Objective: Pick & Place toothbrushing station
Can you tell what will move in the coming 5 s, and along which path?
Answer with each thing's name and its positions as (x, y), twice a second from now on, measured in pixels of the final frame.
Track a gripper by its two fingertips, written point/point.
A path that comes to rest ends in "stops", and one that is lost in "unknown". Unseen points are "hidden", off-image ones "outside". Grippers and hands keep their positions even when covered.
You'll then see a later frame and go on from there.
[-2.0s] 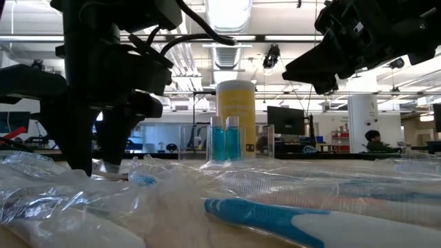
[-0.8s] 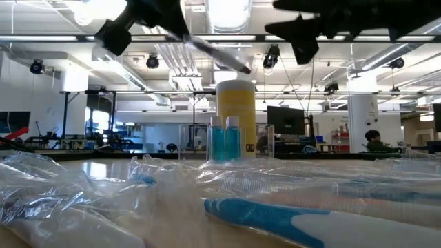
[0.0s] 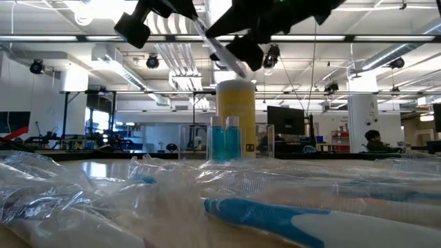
wrapped purple and white toothbrush: (217, 47) (216, 53) (215, 54) (223, 45) (240, 39) (232, 45) (223, 42) (222, 46) (219, 45) (190, 62) (188, 89)
robot's left gripper: (193, 17)/(193, 17) (190, 24)/(190, 24) (193, 25)/(193, 25) outside outside (200, 4)/outside (217, 19)/(219, 3) (225, 23)/(228, 13) (223, 7)/(223, 6) (188, 42)/(189, 41) (192, 75)/(193, 74)
robot's right gripper: (206, 35)/(209, 57) (200, 37)/(202, 51) (204, 46)/(204, 47) (215, 41)/(215, 42) (232, 28)/(232, 28) (226, 34)/(225, 34) (217, 29)/(217, 29) (216, 32)/(216, 32) (218, 38)/(216, 44) (242, 34)/(236, 47) (285, 35)/(272, 46)

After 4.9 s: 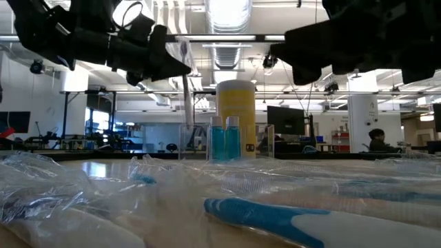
wrapped purple and white toothbrush: (187, 84) (193, 110) (203, 127) (206, 127) stops
wrapped blue and white toothbrush: (314, 167) (314, 167) (314, 167) (314, 167) (314, 167) (314, 167) (314, 167) (314, 167) (314, 167) (304, 143) (295, 119)
robot's left gripper: (189, 70)/(190, 70) (201, 99)/(203, 98) (196, 101)/(204, 96) (176, 39)/(179, 22) (134, 29)/(134, 28) (132, 40)/(132, 40) stops
robot's right gripper: (284, 38)/(271, 49) (288, 36)/(274, 48) (288, 37)/(274, 49) (291, 43)/(277, 55) (292, 46)/(279, 60) (295, 107)/(288, 118) (278, 112)/(276, 118) (289, 179)/(285, 177) (293, 141)/(290, 147) (305, 196)/(301, 193) (277, 138)/(277, 138)

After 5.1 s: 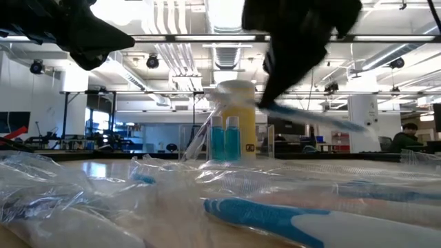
wrapped purple and white toothbrush: (207, 127) (207, 127) (207, 127) (207, 127) (207, 127) (207, 127) (207, 127) (207, 127) (207, 127) (204, 127) (197, 127)
wrapped blue and white toothbrush: (293, 114) (244, 54) (203, 33) (200, 32) (199, 33) (196, 36) (191, 41) (186, 47) (188, 57) (198, 84) (204, 106)
robot's left gripper: (132, 40)/(131, 39) (154, 40)/(153, 37) (194, 33)/(195, 19) (192, 41)/(192, 27) (191, 30)/(188, 11) (196, 33)/(197, 16) (198, 22)/(198, 20) (194, 33)/(194, 31) (191, 54)/(192, 54) (208, 87)/(209, 86) (206, 116)/(207, 116)
robot's right gripper: (261, 105)/(261, 106) outside (191, 4)/(191, 5) (189, 4)/(189, 5) (190, 2)/(190, 3) (185, 4)/(185, 5) (184, 2)/(184, 4) outside/(202, 5) (285, 5)/(276, 15) (301, 27)/(295, 33) (301, 27)/(295, 33)

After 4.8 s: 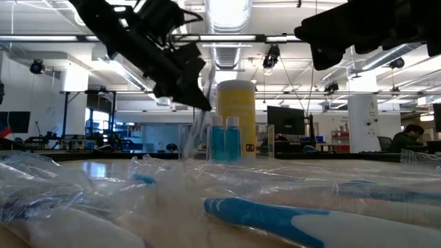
wrapped blue and white toothbrush: (205, 103) (202, 109) (200, 114) (202, 119) (205, 122) stops
robot's left gripper: (209, 108)/(209, 108) (203, 120)/(204, 120) (204, 118)/(205, 118) (202, 120)/(207, 118) (198, 110)/(209, 104) (192, 93)/(202, 86) (181, 31)/(178, 14) outside outside outside outside
robot's right gripper: (302, 26)/(295, 32) (301, 28)/(295, 34) (301, 28)/(296, 33) (301, 28)/(296, 33) (302, 28)/(295, 35) (303, 35)/(297, 40) (296, 48)/(291, 53) (309, 84)/(306, 91) (401, 83)/(400, 86) outside outside

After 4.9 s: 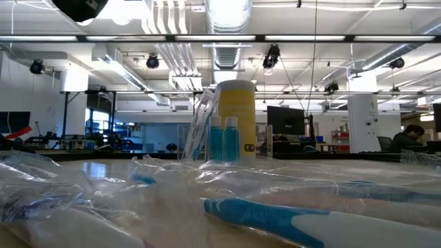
wrapped blue and white toothbrush: (433, 168) (433, 168) (433, 168) (433, 168) (433, 168) (433, 168) (433, 168) (433, 168) (433, 168) (423, 157) (367, 95)
robot's right gripper: outside outside outside outside outside (431, 138)/outside outside outside outside outside (348, 87)/(348, 88)

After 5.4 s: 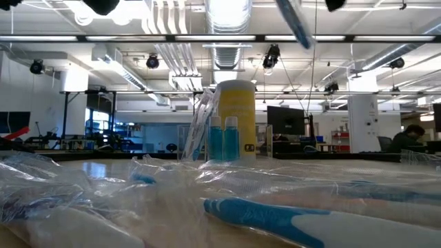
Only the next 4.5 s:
wrapped blue and white toothbrush: (288, 11) (255, 12) (250, 9) (246, 8) (244, 6) (240, 7) (239, 32) (259, 88) (259, 108) (264, 120)
robot's left gripper: outside outside outside outside outside outside (235, 17)/(235, 17) (265, 81)/(265, 80) (263, 100)/(263, 100) (260, 102)/(265, 99)
robot's right gripper: outside outside outside outside outside outside (282, 2)/(282, 8) (294, 28)/(294, 28) (303, 29)/(303, 29) (303, 29)/(303, 29)

